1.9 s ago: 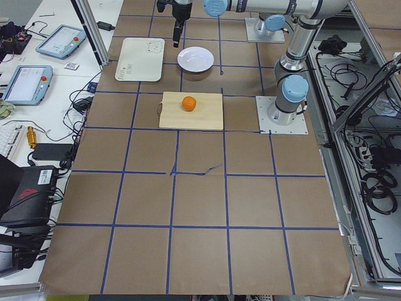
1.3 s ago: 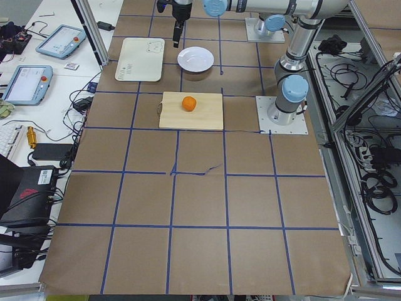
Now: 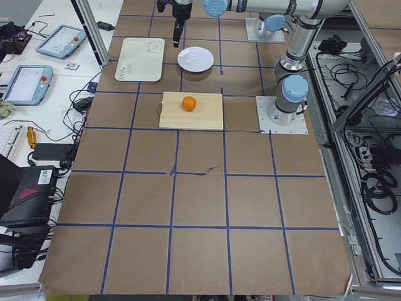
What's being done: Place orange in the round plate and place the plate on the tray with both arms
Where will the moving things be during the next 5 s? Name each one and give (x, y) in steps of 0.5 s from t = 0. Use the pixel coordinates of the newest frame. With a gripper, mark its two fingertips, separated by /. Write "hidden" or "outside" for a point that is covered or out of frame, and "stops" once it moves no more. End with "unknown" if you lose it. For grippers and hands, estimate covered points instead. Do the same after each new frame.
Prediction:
orange: (189, 103) (189, 103) (189, 103) (189, 103) (189, 103) (189, 103) (190, 102) (192, 85) (195, 68) (197, 58) (196, 59)
right gripper: (175, 48)/(176, 44) (178, 48)/(178, 44) (181, 51)/(181, 47) (188, 75)/(188, 70) (186, 90)/(186, 84) (185, 104)/(185, 97) (187, 108)/(187, 101) (191, 90)/(191, 84) (195, 73)/(195, 67) (196, 63)/(195, 57) (192, 63)/(191, 58)

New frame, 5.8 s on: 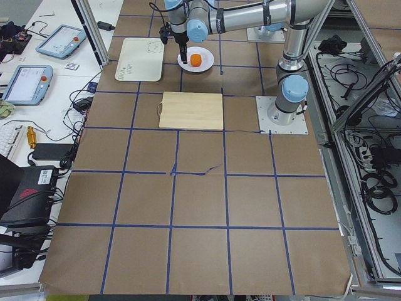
orange: (195, 60) (195, 60) (195, 61) (196, 61) (196, 62) (188, 56) (162, 51) (143, 51) (139, 54) (138, 56) (138, 59)
white round plate: (195, 60) (195, 60) (195, 60) (195, 60) (195, 61) (187, 56) (161, 49) (143, 50) (139, 52) (139, 53) (139, 55)
right gripper: (185, 64)/(184, 60) (185, 48)/(185, 44) (185, 48)/(185, 44) (184, 48)/(184, 45) (186, 48)/(186, 45) stops
left gripper: outside (192, 46)/(192, 43) (195, 50)/(195, 46) (197, 53)/(197, 50) (197, 54)/(197, 52) (190, 49)/(190, 47) (166, 43)/(166, 41) (149, 44)/(149, 42) (145, 36)/(145, 34) (145, 24)/(145, 22) (145, 14)/(145, 11)

